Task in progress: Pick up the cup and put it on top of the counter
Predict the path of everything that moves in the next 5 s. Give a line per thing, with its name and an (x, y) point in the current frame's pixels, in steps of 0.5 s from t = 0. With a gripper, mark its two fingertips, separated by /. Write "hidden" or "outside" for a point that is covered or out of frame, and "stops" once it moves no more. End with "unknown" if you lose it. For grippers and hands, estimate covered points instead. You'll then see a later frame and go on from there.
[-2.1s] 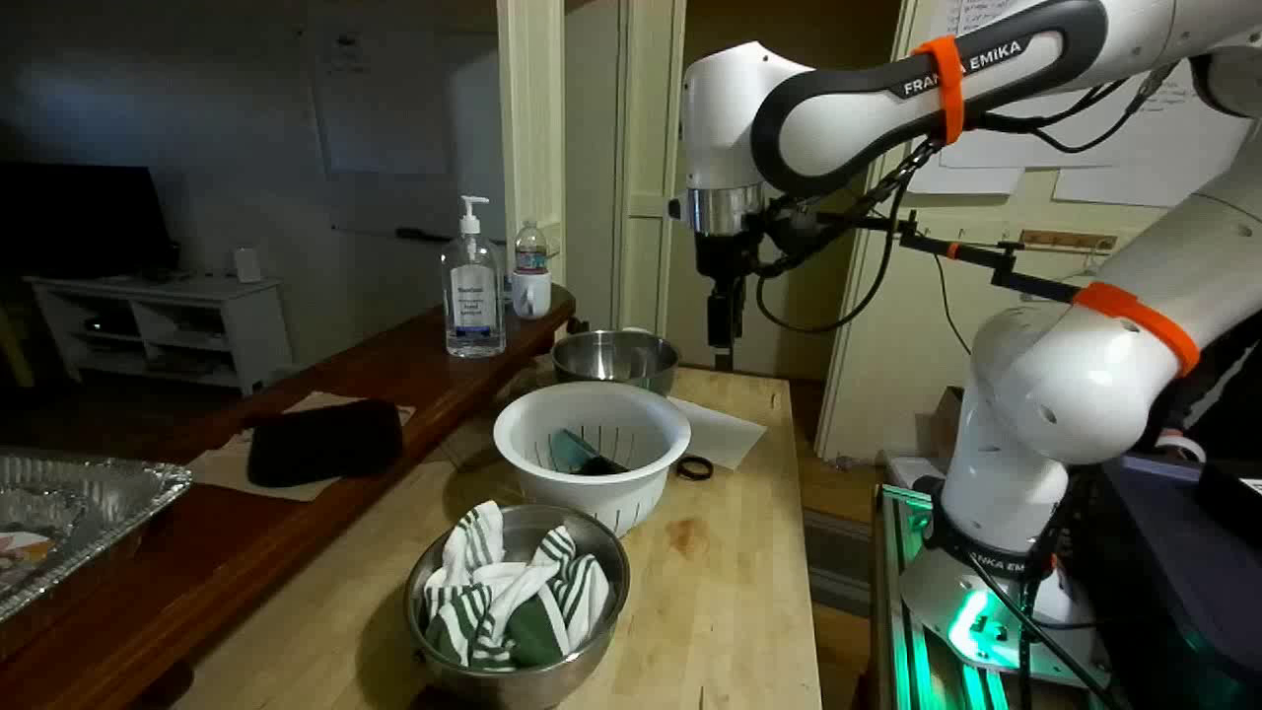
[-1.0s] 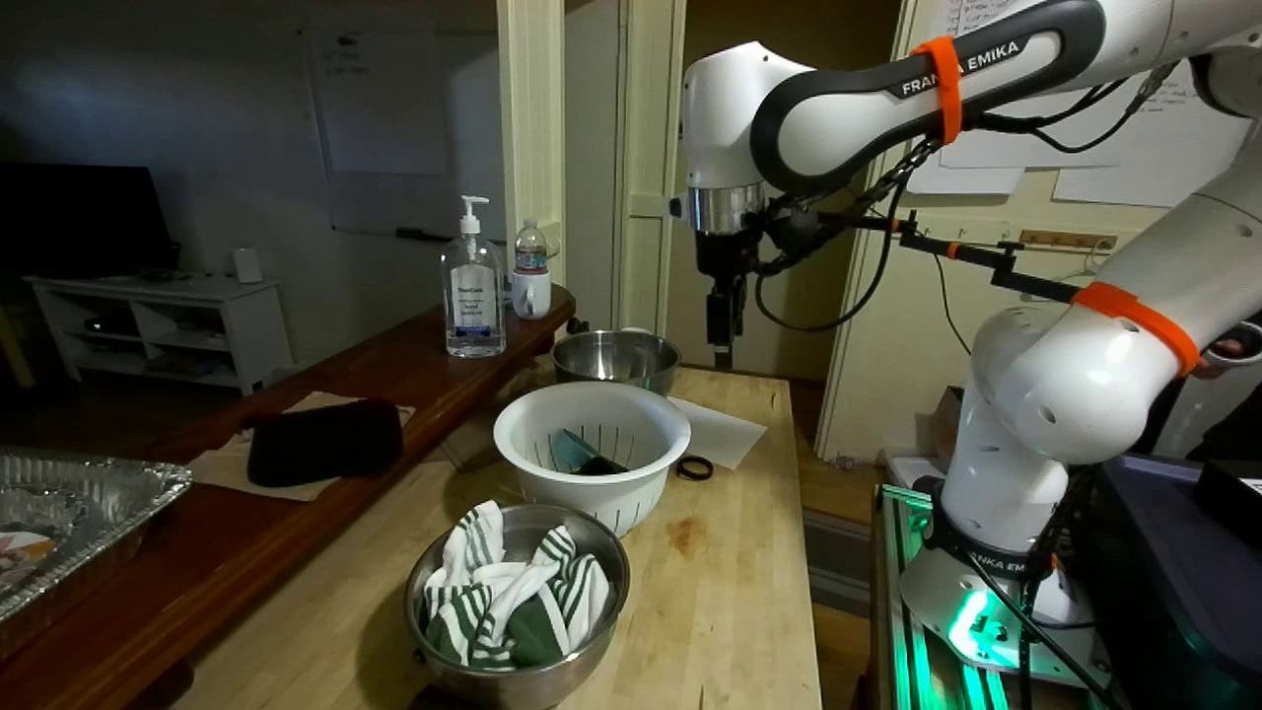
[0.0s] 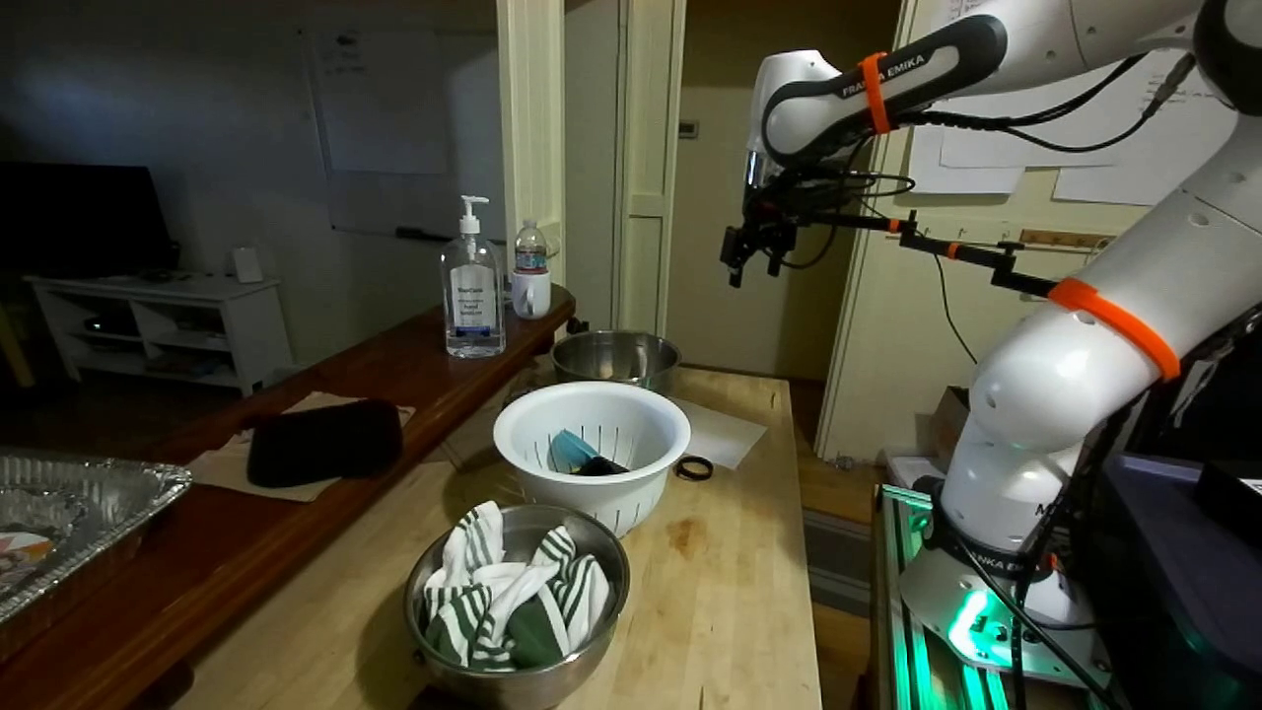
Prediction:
gripper: (772, 275)/(737, 286) (771, 268)/(731, 272) (746, 261)/(707, 259) (728, 256)/(690, 253) (716, 263)/(679, 258) (672, 288)/(637, 281) (669, 314)/(635, 309) (667, 316)/(633, 311) (656, 327)/(623, 322) (661, 332)/(628, 326) (662, 338)/(631, 333)

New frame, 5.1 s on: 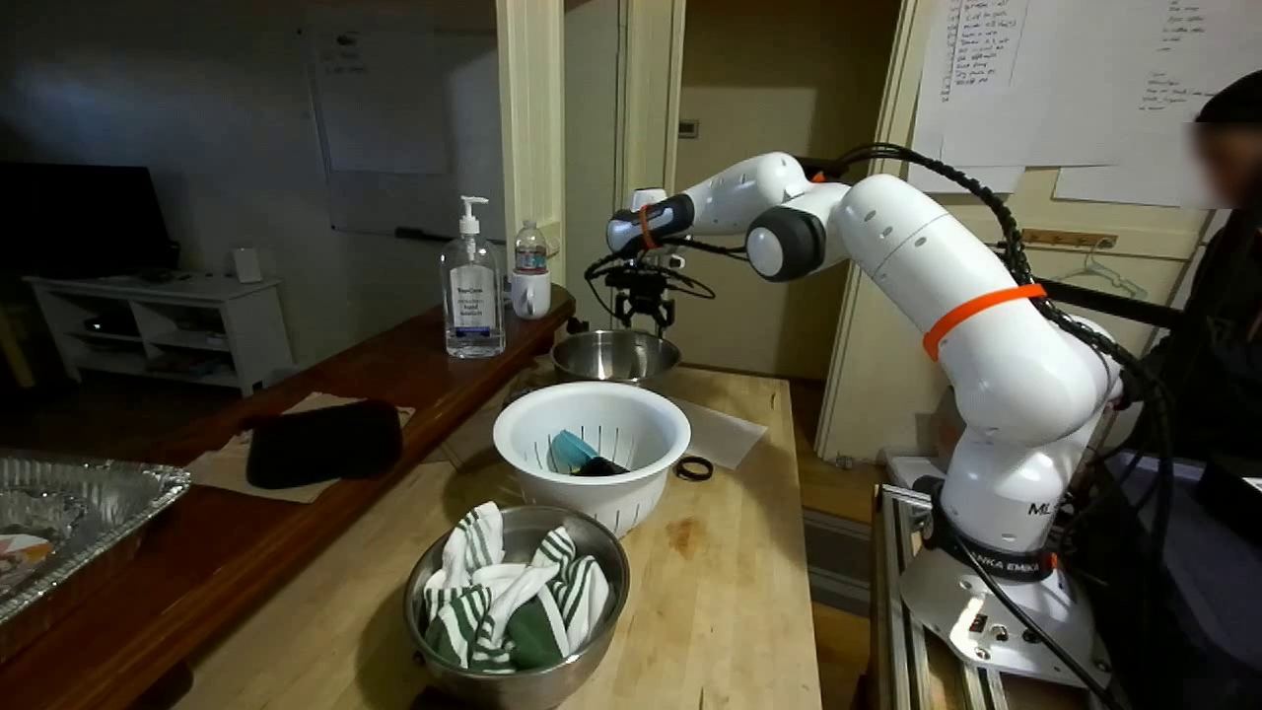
white cup: (633, 351) (633, 351) (633, 351) (631, 347) (629, 342) (628, 336) (634, 315) (624, 284) (609, 258) (589, 259) (569, 267)
gripper: (661, 339)/(632, 335) (661, 345)/(638, 342) (657, 345)/(644, 343) (652, 343)/(646, 342) (648, 341)/(642, 340) (639, 322)/(633, 322) (644, 303)/(638, 302) (629, 269)/(622, 268) (612, 248)/(605, 247) (577, 248)/(570, 248) (552, 254)/(545, 255)

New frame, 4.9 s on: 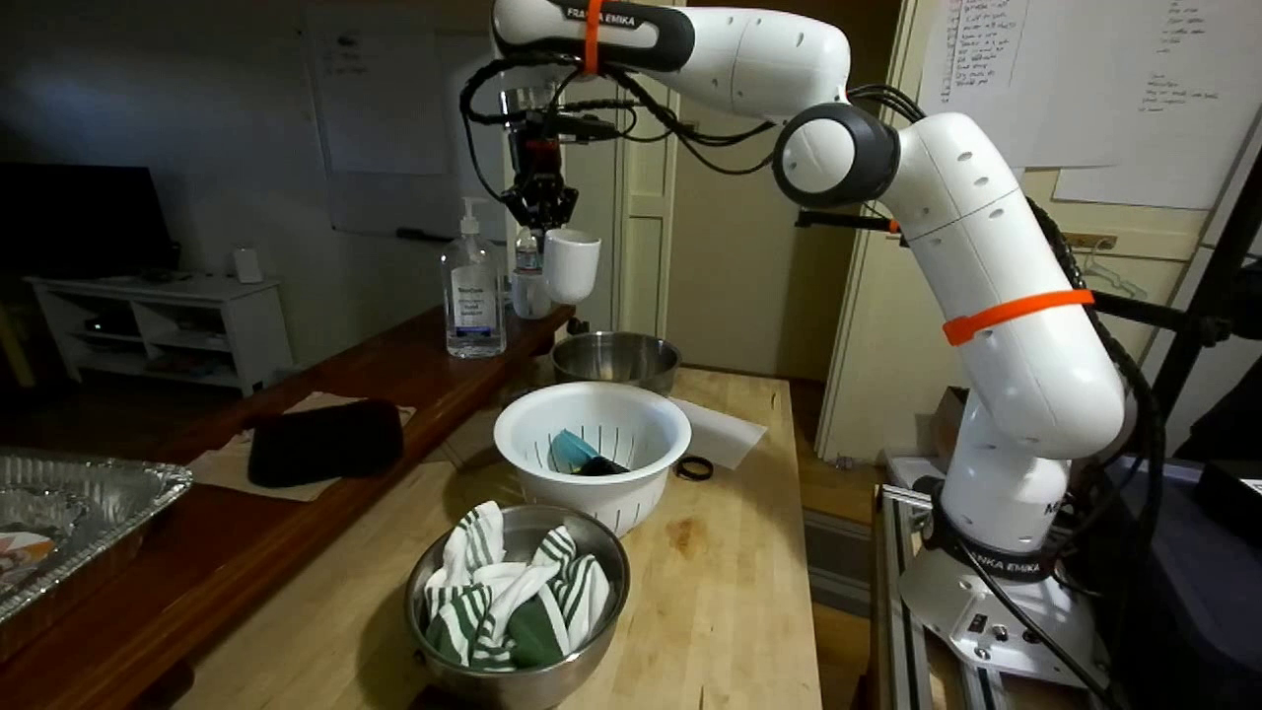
white cup: (570, 266) (562, 271) (539, 287) (509, 309) (487, 318) (465, 327) (458, 331) (465, 330) (471, 329) (452, 313) (400, 329)
gripper: (555, 252)/(548, 253) (554, 253)/(547, 254) (516, 270)/(510, 272) (487, 289)/(483, 292) (481, 289)/(478, 293) (438, 310)/(438, 314) (432, 319)/(435, 322) (440, 323)/(445, 326) (445, 333)/(452, 335) (427, 319)/(435, 322) (371, 333)/(378, 338)

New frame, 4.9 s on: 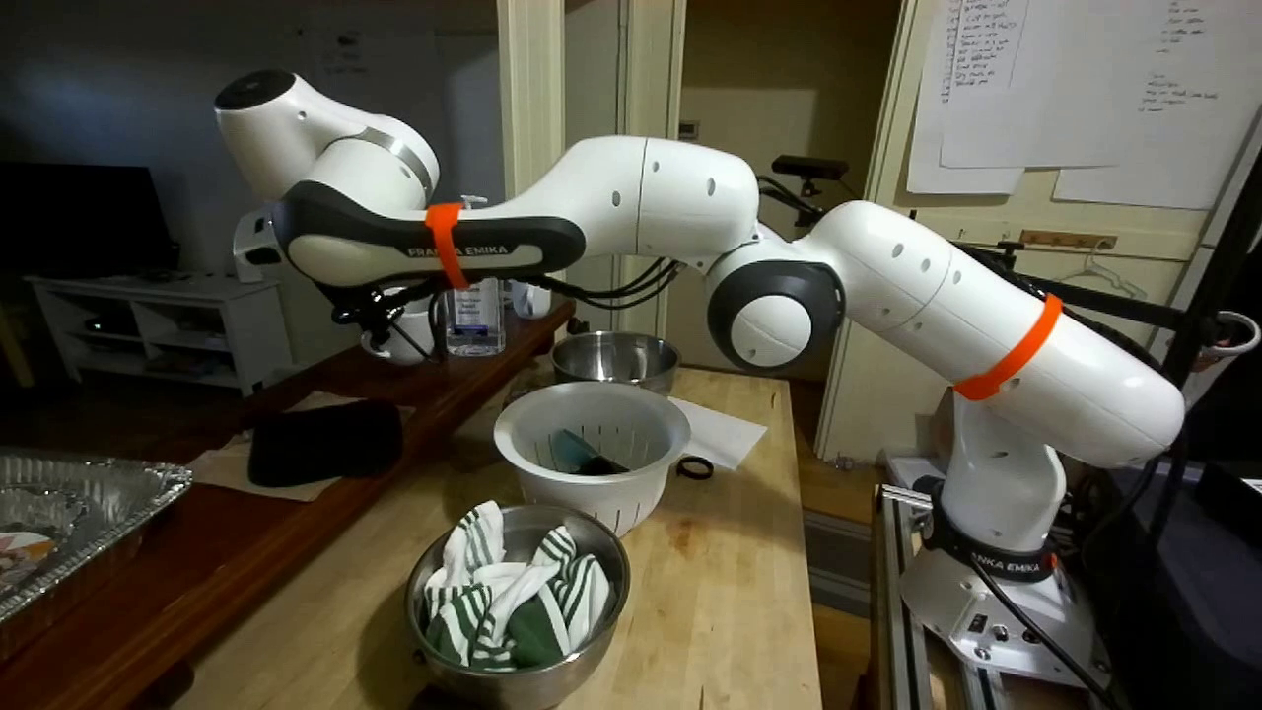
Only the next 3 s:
white cup: (402, 327) (388, 337) (398, 340) (411, 343) (421, 345) stops
gripper: (378, 332)/(385, 336) (359, 337)/(366, 342) (371, 340)/(378, 344) (389, 343)/(395, 347) (393, 344)/(400, 348) (399, 348)/(406, 352) (389, 339)/(416, 355)

